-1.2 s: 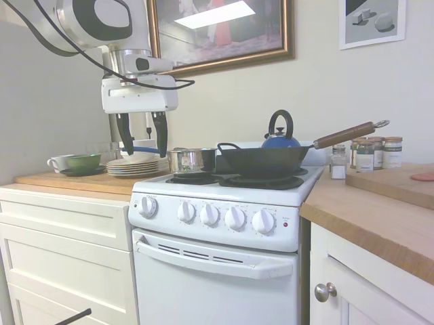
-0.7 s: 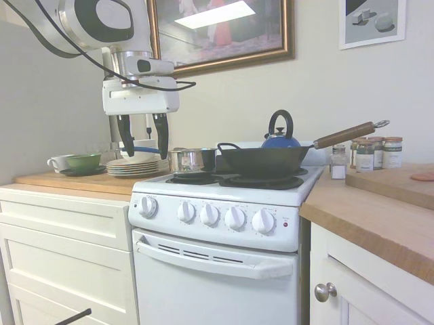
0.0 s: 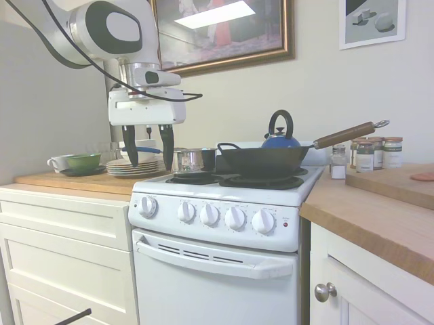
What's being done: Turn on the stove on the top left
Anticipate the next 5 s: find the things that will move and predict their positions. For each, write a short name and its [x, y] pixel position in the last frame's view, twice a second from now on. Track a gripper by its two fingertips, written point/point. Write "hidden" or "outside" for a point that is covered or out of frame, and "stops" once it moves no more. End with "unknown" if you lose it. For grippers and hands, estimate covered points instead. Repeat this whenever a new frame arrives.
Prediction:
gripper: [166, 166]/[140, 164] [178, 177]/[152, 175] [187, 186]/[173, 185] [195, 193]/[191, 193] [198, 204]/[198, 204] [204, 203]/[204, 203] [212, 206]/[212, 206] [210, 204]/[210, 204] [207, 204]/[207, 204] [201, 206]/[201, 206] [201, 206]/[201, 206]

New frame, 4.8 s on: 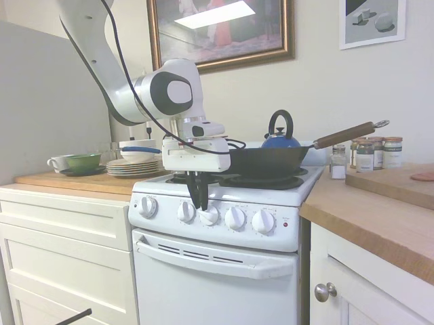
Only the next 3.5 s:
gripper: [200, 205]/[200, 205] [201, 211]/[201, 211] [201, 218]/[201, 218] [196, 214]/[196, 214] [188, 204]/[188, 204] [182, 197]/[181, 197] [182, 194]/[174, 193] [186, 198]/[166, 194]

